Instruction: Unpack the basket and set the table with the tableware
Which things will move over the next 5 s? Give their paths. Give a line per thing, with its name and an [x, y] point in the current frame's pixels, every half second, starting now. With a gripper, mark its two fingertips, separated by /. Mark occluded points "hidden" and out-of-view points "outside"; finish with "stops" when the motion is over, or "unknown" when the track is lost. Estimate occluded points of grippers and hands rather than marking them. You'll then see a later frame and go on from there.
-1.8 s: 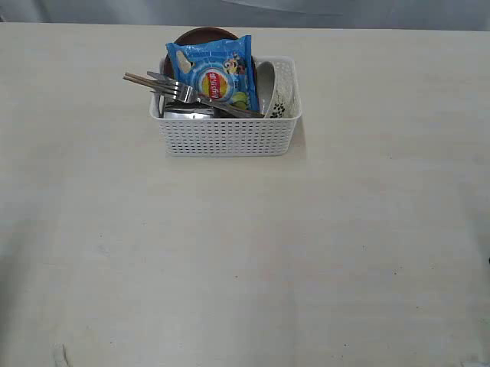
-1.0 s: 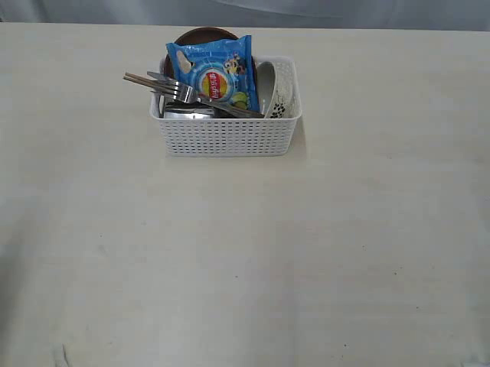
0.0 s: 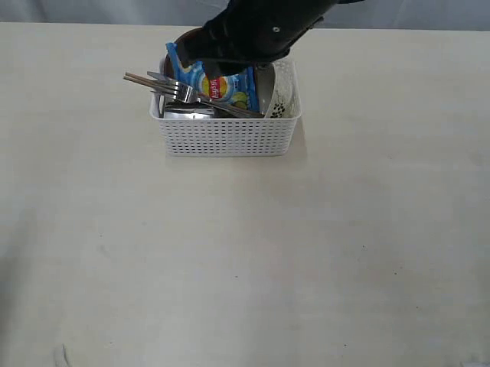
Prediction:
silver fork: [205, 100] [205, 100] [204, 101] [204, 102] [207, 86] [211, 71] [212, 85] [203, 218] [190, 246] [185, 247] [185, 248]
robot's right gripper: [206, 74]/[237, 64] [182, 100]/[206, 85] [185, 108]/[203, 89] [192, 112]/[204, 99] [195, 93]/[197, 91] [183, 39]/[185, 37] [173, 40]/[177, 40] [189, 190]/[192, 191] [186, 215]/[188, 216] [184, 218]/[186, 219] [165, 213]/[194, 229]

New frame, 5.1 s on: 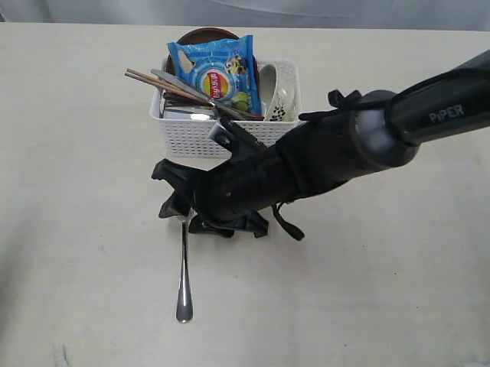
robot's right gripper: [163, 210]/[192, 226] [141, 81]/[177, 89] [187, 88]/[210, 77] [188, 104]/[208, 93] [199, 102]/[201, 100] [197, 96]/[203, 92] [181, 110]/[201, 91] [191, 102]/[191, 102] [192, 95]/[201, 86] [179, 107]/[200, 86] [191, 99]/[200, 89]

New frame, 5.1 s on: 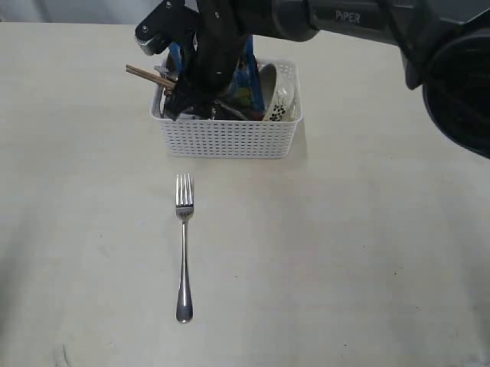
blue chip bag: [217, 75] [218, 75] [218, 73] [224, 74] [228, 75] [229, 75] [229, 75] [230, 77] [230, 77] [229, 77] [230, 71]
silver table knife: [201, 93] [201, 95] [201, 95] [206, 90] [209, 87] [208, 88] [208, 88] [208, 89] [207, 89] [206, 89] [201, 93]
robot's right gripper: [198, 96]/[200, 95] [221, 82]/[221, 82] [174, 110]/[197, 86] [185, 104]/[196, 93] [202, 92]/[202, 92] [208, 83]/[214, 77] [213, 102]/[230, 87] [191, 109]/[207, 95] [201, 64]/[226, 36] [256, 77]/[281, 52] [257, 68]/[259, 66]

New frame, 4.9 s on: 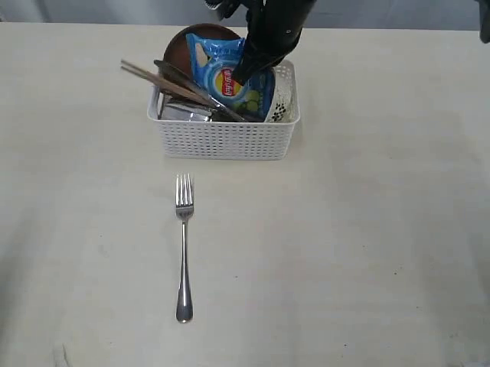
blue chip bag: [231, 78] [227, 42] [343, 19] [388, 56] [394, 97] [400, 105] stops
wooden chopstick: [186, 91] [186, 96] [186, 96] [186, 96] [186, 96] [186, 96] [186, 96] [187, 93] [186, 86] [198, 76] [224, 30]
robot's right gripper: [256, 69]/[259, 65] [257, 31]/[257, 31] outside [425, 63]/[425, 63] [395, 65]/[435, 74] [298, 9]/[333, 9] [169, 97]/[197, 73] [171, 108]/[195, 79] [194, 100]/[197, 96] [191, 77]/[193, 72] [214, 25]/[217, 19]

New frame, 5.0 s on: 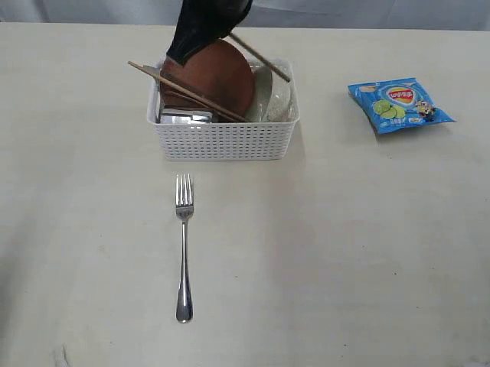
wooden chopstick: [224, 30] [409, 85] [437, 183] [434, 197] [433, 203] stops
wooden chopstick: [191, 93] [191, 93] [191, 93] [191, 93] [191, 93] [191, 93] [192, 91] [195, 58] [282, 11] [468, 126] [456, 170]
robot's right gripper: [214, 25]/[217, 19] [396, 85]/[402, 83] [425, 180]/[430, 179] [409, 180]/[446, 176] [324, 74]/[354, 70] [178, 84]/[202, 68] [189, 103]/[199, 93] [183, 57]/[186, 54] outside [447, 124]/[452, 124] [436, 176]/[440, 175]

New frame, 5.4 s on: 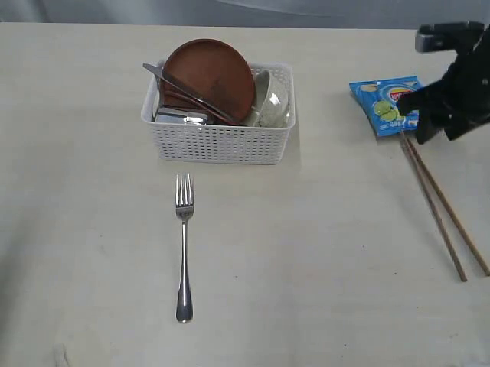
silver table knife: [191, 94] [191, 94] [191, 94] [191, 93] [193, 67] [195, 40] [106, 190] [131, 226] [153, 253] [161, 256] [159, 248]
robot's right gripper: [415, 143]/[446, 140] [207, 68]/[235, 55] [176, 103]/[197, 83] [188, 100]/[194, 92] [197, 70]/[198, 68] [171, 12]/[173, 11] [97, 164]/[99, 164] [126, 231]/[128, 231] [153, 220]/[154, 220] [157, 231]/[158, 231] [142, 221]/[170, 225]

